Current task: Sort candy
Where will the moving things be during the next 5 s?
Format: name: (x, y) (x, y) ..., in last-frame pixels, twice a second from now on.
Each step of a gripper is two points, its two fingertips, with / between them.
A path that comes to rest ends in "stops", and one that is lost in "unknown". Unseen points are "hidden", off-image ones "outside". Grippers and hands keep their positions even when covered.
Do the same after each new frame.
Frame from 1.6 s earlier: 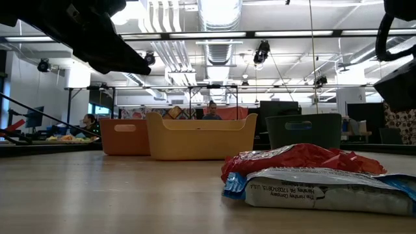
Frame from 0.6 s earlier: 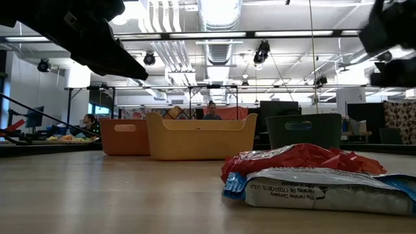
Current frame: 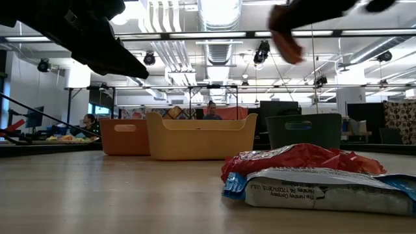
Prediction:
red candy packet: hidden hidden hidden hidden hidden hidden hidden hidden hidden (73, 21) (127, 51)
robot's left gripper: (146, 75)/(144, 72) (143, 60)/(141, 57) (95, 69)/(91, 65) (27, 70)/(17, 61) outside outside outside outside outside (48, 37)/(42, 33) (142, 47)/(143, 47)
robot's right gripper: (274, 32)/(272, 31) (219, 68)/(221, 67) (212, 84)/(215, 83) (211, 79)/(216, 77) (217, 74)/(221, 73) (217, 74)/(222, 73) (218, 75)/(223, 74) (218, 76)/(222, 75) (218, 76)/(222, 75) (218, 74)/(222, 74) (222, 70)/(226, 70)

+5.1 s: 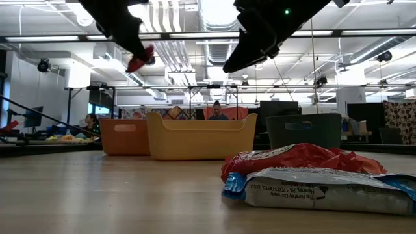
robot's left gripper: (144, 56)/(145, 57) (147, 96)/(147, 96) (149, 116)/(149, 117) (149, 119)/(151, 121) (145, 114)/(148, 117) (148, 82)/(151, 82) (153, 28)/(153, 20) (154, 7)/outside stops
robot's right gripper: (225, 71)/(229, 71) (245, 72)/(248, 75) (287, 74)/(289, 84) (312, 68)/(314, 82) (371, 87)/(373, 96) (415, 96)/(415, 100) outside outside outside outside outside

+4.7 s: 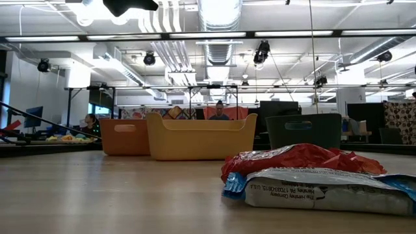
orange candy packet: hidden hidden hidden (277, 73) (225, 68) (211, 72) (212, 81) hidden hidden hidden hidden
robot's left gripper: (155, 6)/outside (155, 6)/outside (156, 16)/(153, 5) (152, 28)/(146, 18) (147, 32)/(138, 22) (149, 31)/(139, 21) (150, 28)/(141, 17) (150, 27)/(141, 16) (168, 44)/(159, 35) (197, 58)/(187, 48) (225, 102)/(219, 96)
robot's right gripper: outside outside outside (277, 65)/(277, 65) (223, 62)/(223, 62) (211, 68)/(211, 68) (211, 74)/(211, 75) (213, 76)/(217, 77) (241, 65)/(244, 69) (306, 38)/(298, 50) (352, 48)/(335, 63)

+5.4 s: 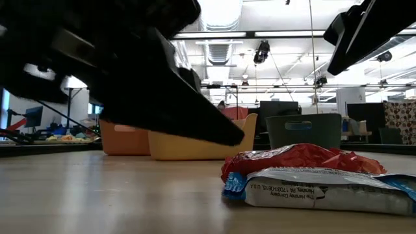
red candy packet: (283, 164) (286, 165) (284, 141) (283, 117) (279, 100) (275, 96) (275, 70) (272, 61) (231, 61) (193, 81) (173, 91)
robot's left gripper: (237, 134)/(233, 134) (248, 152)/(247, 156) (244, 159)/(244, 160) (248, 121)/(248, 121) (246, 89)/(246, 89) (247, 86)/(247, 86) (221, 57)/(220, 53) (150, 41)/(147, 39) (139, 26)/(138, 26) (127, 30)/(127, 29) (126, 32)/(126, 32)
robot's right gripper: (348, 56)/(333, 70) (346, 56)/(331, 70) (344, 56)/(330, 70) (335, 57)/(320, 69) (306, 73)/(291, 88) (288, 105)/(283, 109) (286, 78)/(285, 79) (281, 65)/(282, 65) (234, 62)/(235, 63) (198, 83)/(198, 83) (179, 94)/(180, 94)

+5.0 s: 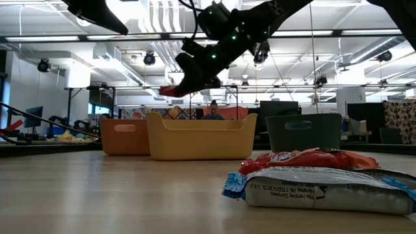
red candy packet: (173, 91) (157, 102) hidden hidden hidden hidden hidden hidden hidden hidden hidden
white and blue candy bar: (324, 191) (324, 191) (324, 191) (324, 191) (324, 191) (324, 191) (324, 191) (324, 191) (324, 191) (318, 180) (283, 122)
robot's left gripper: (126, 32)/(126, 32) (125, 32)/(126, 32) (125, 33)/(125, 33) (120, 36)/(120, 35) (132, 39)/(130, 36) (160, 65)/(159, 63) (186, 72)/(182, 70) (243, 120)/(236, 123) (273, 152)/(273, 165) (272, 178)/(273, 190) (267, 176)/(267, 177)
robot's right gripper: (179, 94)/(180, 94) (163, 105)/(164, 105) (146, 107)/(150, 107) (154, 91)/(161, 94) outside/(202, 11) outside/(273, 6) outside/(375, 18) outside outside outside outside/(385, 19)

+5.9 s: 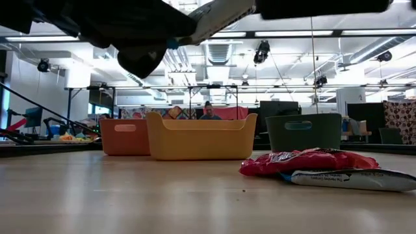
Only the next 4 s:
white and blue candy bar: (218, 17) (218, 26) (224, 37) (250, 49) hidden hidden hidden hidden hidden
robot's left gripper: (193, 33)/(193, 33) (192, 47)/(192, 46) (195, 50)/(192, 42) (160, 67)/(150, 56) (158, 55)/(155, 49) (158, 60)/(155, 54) (169, 50)/(166, 41) (204, 63)/(202, 57) (253, 95)/(255, 101)
robot's right gripper: (259, 15)/(244, 12) (232, 19)/(224, 14) (233, 22)/(231, 21) (261, 44)/(261, 43) (304, 97)/(304, 97) (308, 111)/(311, 111) (300, 84)/(303, 86) (304, 32)/(302, 42) (323, 16)/(318, 29)

